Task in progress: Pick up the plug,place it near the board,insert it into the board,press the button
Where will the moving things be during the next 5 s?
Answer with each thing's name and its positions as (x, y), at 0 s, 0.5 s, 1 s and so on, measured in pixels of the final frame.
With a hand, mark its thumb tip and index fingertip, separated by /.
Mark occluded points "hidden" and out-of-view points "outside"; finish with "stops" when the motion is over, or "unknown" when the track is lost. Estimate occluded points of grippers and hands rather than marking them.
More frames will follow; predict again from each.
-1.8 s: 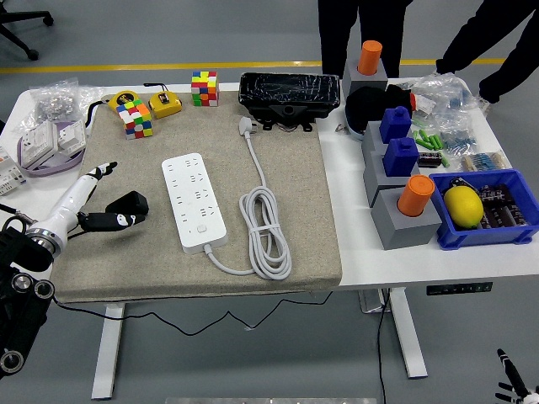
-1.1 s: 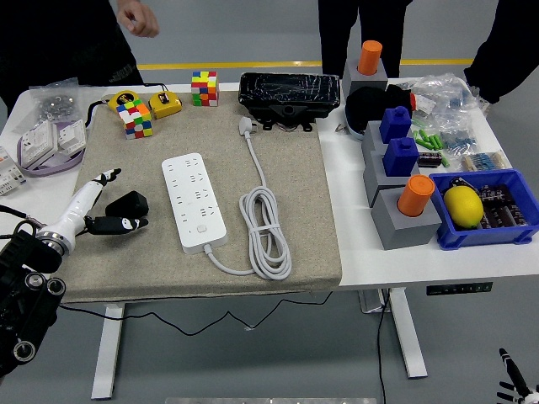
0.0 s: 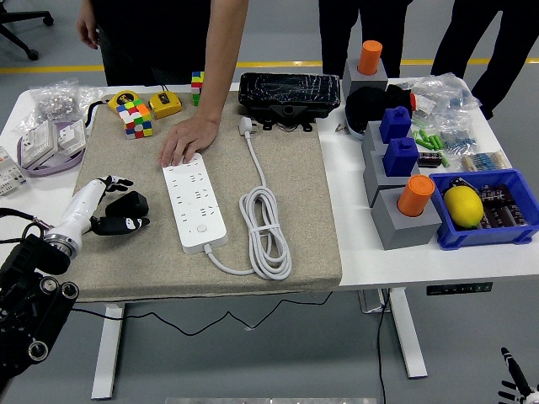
black power adapter plug: (127, 207) (127, 207) (127, 207) (127, 207) (127, 207) (128, 203) (133, 189) (148, 171) (169, 166) (179, 174) (174, 185)
left robot hand: (149, 221)/(132, 183) (144, 226)/(133, 187) (140, 223)/(133, 194) (139, 223)/(133, 195) (139, 223)/(132, 195) (140, 219)/(133, 191) (146, 205)/(138, 176) (163, 187)/(152, 156) (183, 184)/(174, 151) (192, 192)/(184, 158) (186, 202)/(178, 169)
human hand on the left: (96, 42)/(92, 48) (104, 40)/(104, 47) stops

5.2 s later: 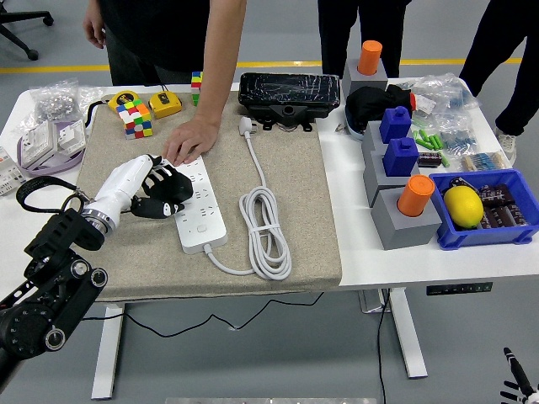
black power adapter plug: (172, 190) (166, 194) (164, 195) (162, 194) (161, 194) (161, 196) stops
left robot hand: (184, 206)/(176, 174) (178, 210)/(170, 177) (175, 211)/(167, 178) (173, 210)/(165, 176) (172, 209)/(165, 177) (173, 211)/(166, 178) (172, 212)/(166, 178) (171, 216)/(168, 182) (172, 219)/(173, 182) (171, 216)/(173, 175) (173, 213)/(174, 170)

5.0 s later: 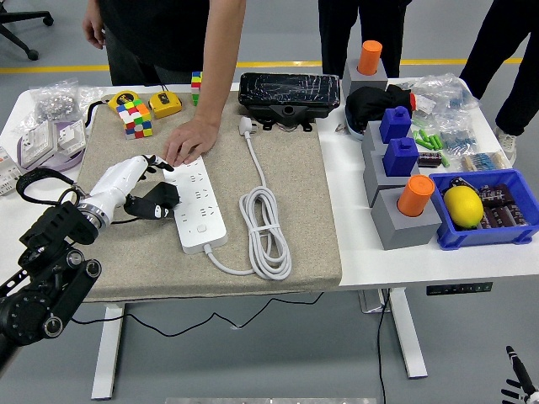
left robot hand: (173, 213)/(174, 170) (176, 208)/(178, 164) (183, 183)/(183, 136) (181, 158)/(172, 106) (128, 111)/(90, 87) (128, 155)/(96, 151) (157, 185)/(128, 186) (171, 195)/(143, 197) (181, 199)/(154, 199) (193, 198)/(164, 194) (200, 196)/(170, 192)

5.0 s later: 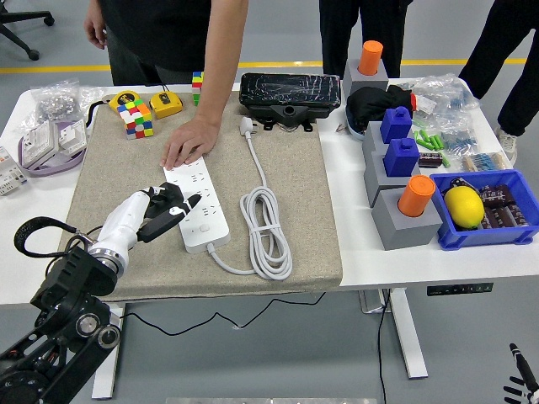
left robot hand: (200, 196)/(170, 192) (205, 198)/(177, 189) (210, 190)/(180, 179) (209, 182)/(178, 169) (211, 187)/(179, 173) (215, 196)/(185, 181) (224, 199)/(193, 184) (232, 193)/(201, 175) (240, 186)/(214, 162) (237, 214)/(231, 185) (216, 241)/(227, 213)
human hand on the left: (103, 41)/(103, 49) (104, 41)/(104, 49) (103, 41)/(103, 49) (105, 44)/(102, 51) (103, 44)/(101, 51) (96, 42)/(95, 49) (89, 41)/(87, 47) stops

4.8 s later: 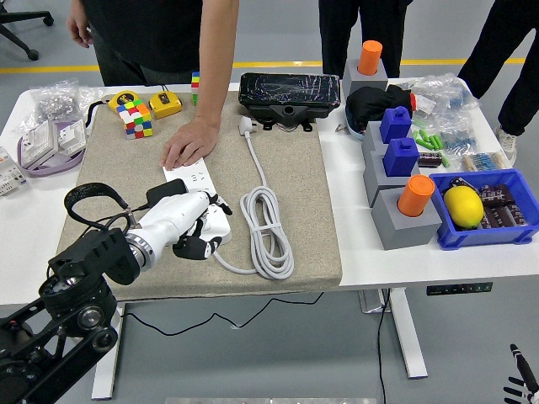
left robot hand: (220, 239)/(231, 213) (210, 245)/(222, 213) (202, 249)/(213, 217) (197, 247)/(207, 228) (197, 246)/(208, 228) (198, 244)/(209, 219) (195, 242)/(206, 217) (194, 244)/(205, 221) (195, 245)/(206, 226) (197, 245)/(207, 228) (195, 236)/(205, 218)

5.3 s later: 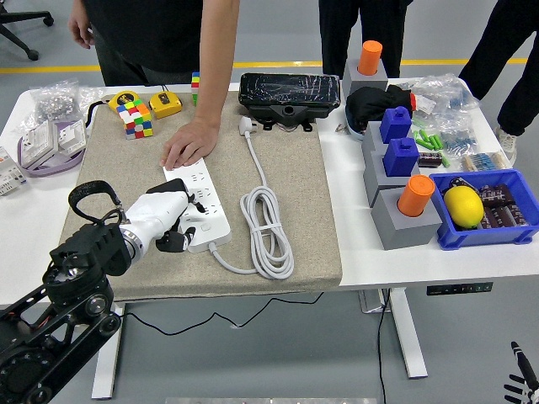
left robot hand: (194, 229)/(204, 211) (195, 193)/(203, 178) (193, 189)/(200, 173) (202, 214)/(210, 195) (201, 230)/(212, 203) (199, 238)/(210, 221) (199, 238)/(209, 225) (198, 241)/(207, 225) (196, 240)/(206, 224) (196, 238)/(206, 222) (196, 239)/(206, 228)

